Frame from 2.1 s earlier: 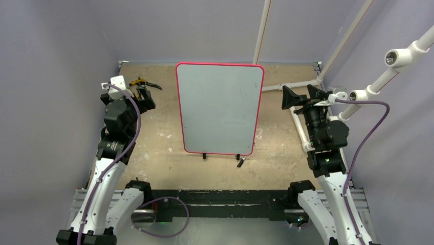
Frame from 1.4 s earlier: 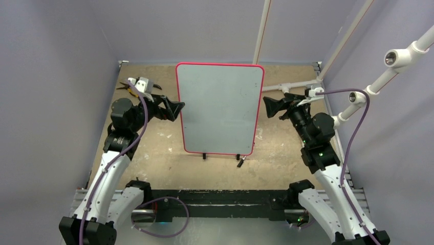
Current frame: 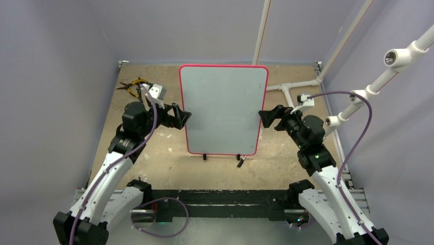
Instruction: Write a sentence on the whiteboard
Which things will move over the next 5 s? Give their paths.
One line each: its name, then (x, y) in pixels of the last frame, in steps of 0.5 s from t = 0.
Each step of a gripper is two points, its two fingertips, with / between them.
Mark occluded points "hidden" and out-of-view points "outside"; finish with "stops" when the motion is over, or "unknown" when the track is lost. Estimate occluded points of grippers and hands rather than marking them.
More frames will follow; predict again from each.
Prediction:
white marker: (248, 153) (248, 153) (248, 153) hidden hidden hidden hidden hidden (253, 159) (251, 142) (245, 132)
black marker cap: (240, 164) (240, 164) (240, 164) hidden hidden hidden hidden hidden hidden (239, 152) (233, 144)
robot's left gripper: (172, 106)/(190, 113) (163, 104)/(180, 110) (191, 114)/(203, 123) (237, 149)/(247, 161) (237, 162)/(244, 167) (236, 166)/(241, 170) (238, 164)/(243, 167) (242, 164)/(243, 165) (240, 171)/(241, 172) (236, 151)/(237, 152) (229, 145)/(230, 146)
robot's right gripper: (260, 111)/(276, 110) (263, 112)/(281, 111) (267, 106)/(285, 104) (269, 105)/(288, 103) (270, 105)/(289, 102) (271, 104)/(290, 102) (271, 104)/(290, 102) (271, 104)/(290, 102) (271, 104)/(290, 102) (264, 105)/(283, 99) (254, 115)/(266, 107)

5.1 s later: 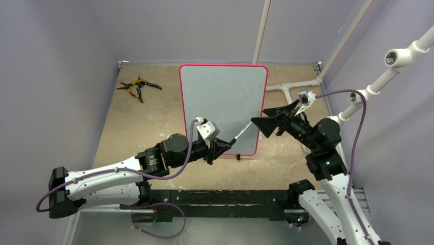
white marker: (243, 130) (246, 131) (249, 131) (250, 132) (250, 132) (249, 135) (249, 138) stops
black marker cap: (232, 142) (235, 142) (239, 142) (239, 142) (240, 143) (240, 145) stops
robot's left gripper: (230, 144)/(231, 145) (232, 142)/(233, 143) (237, 143)/(238, 145) (236, 138)/(242, 147) (243, 143)/(247, 149) (244, 146)/(245, 148) (242, 150)/(242, 152) (241, 152)/(242, 154) (241, 154)/(242, 156) (241, 154)/(242, 157) (238, 157)/(242, 169)
robot's right gripper: (252, 117)/(263, 109) (247, 122)/(251, 116) (248, 120)/(248, 120) (248, 122)/(248, 121) (248, 123)/(248, 122) (248, 125)/(248, 125) (247, 128)/(247, 128) (247, 130)/(248, 129) (248, 131)/(249, 131) (250, 132)/(250, 131) (253, 121)/(253, 120)

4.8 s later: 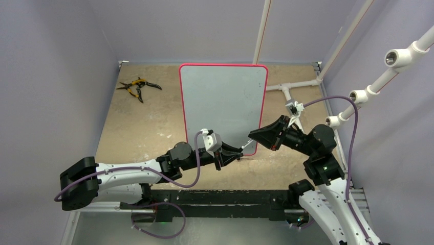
robot's left gripper: (241, 154)/(242, 157) (233, 158)/(239, 175) (238, 145)/(245, 165) (243, 146)/(248, 165) (249, 156)/(250, 161) (249, 153)/(250, 155) (250, 153)/(251, 155) (252, 155)/(252, 158) (252, 153)/(253, 160) (253, 154)/(253, 156) (251, 157)/(251, 159)
robot's right gripper: (251, 131)/(251, 131) (254, 117)/(254, 116) (249, 129)/(249, 128) (248, 136)/(248, 135) (248, 137)/(248, 136) (246, 144)/(245, 136) (247, 143)/(246, 136) (246, 138)/(246, 138) stops

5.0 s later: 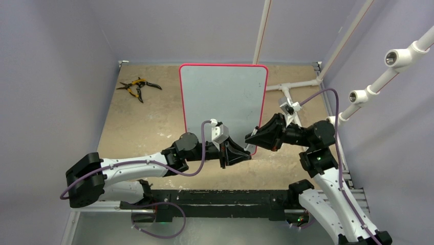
white marker: (252, 137) (254, 132) (257, 125) (259, 119) (256, 123) (251, 124) (249, 126) (245, 129) (239, 139) (235, 154) (233, 160)
black marker cap: (247, 153) hidden hidden hidden hidden (225, 175) stops
robot's left gripper: (250, 157)/(251, 159) (234, 186)/(234, 188) (230, 170)/(231, 172) (226, 168)/(231, 175) (235, 148)/(242, 161) (238, 130)/(248, 143) (237, 129)/(246, 142) (244, 132)/(248, 139) (242, 141)/(242, 143) (231, 161)/(231, 163) (230, 164)/(231, 166)
robot's right gripper: (246, 137)/(246, 137) (252, 121)/(252, 121) (256, 113)/(256, 112) (255, 115)/(256, 115) (252, 118)/(252, 118) (247, 120)/(247, 120) (243, 122)/(243, 122) (241, 127)/(241, 126) (240, 133)/(241, 127) (239, 139)/(241, 132) (234, 153)/(235, 146)

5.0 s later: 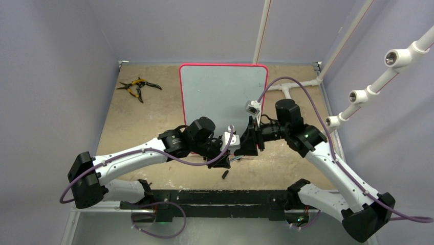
white marker: (233, 160) (233, 158) hidden hidden hidden (232, 138) (231, 128) (227, 117) (222, 113) (210, 103) (201, 89)
robot's left gripper: (230, 164)/(230, 166) (230, 163)/(231, 165) (227, 164)/(228, 166) (228, 165)/(228, 167) (225, 147)/(228, 161) (209, 110)/(218, 125) (192, 67)/(207, 77) (167, 61)/(182, 66) (173, 65)/(186, 72) (178, 78)/(187, 83) (184, 82)/(187, 84)
robot's right gripper: (234, 152)/(235, 146) (229, 160)/(231, 155) (228, 160)/(229, 156) (227, 159)/(227, 159) (229, 154)/(229, 153) (236, 136)/(236, 135) (238, 127)/(238, 126) (235, 118)/(235, 117) (231, 114)/(231, 113) (215, 105)/(216, 104) (205, 90)/(206, 90)

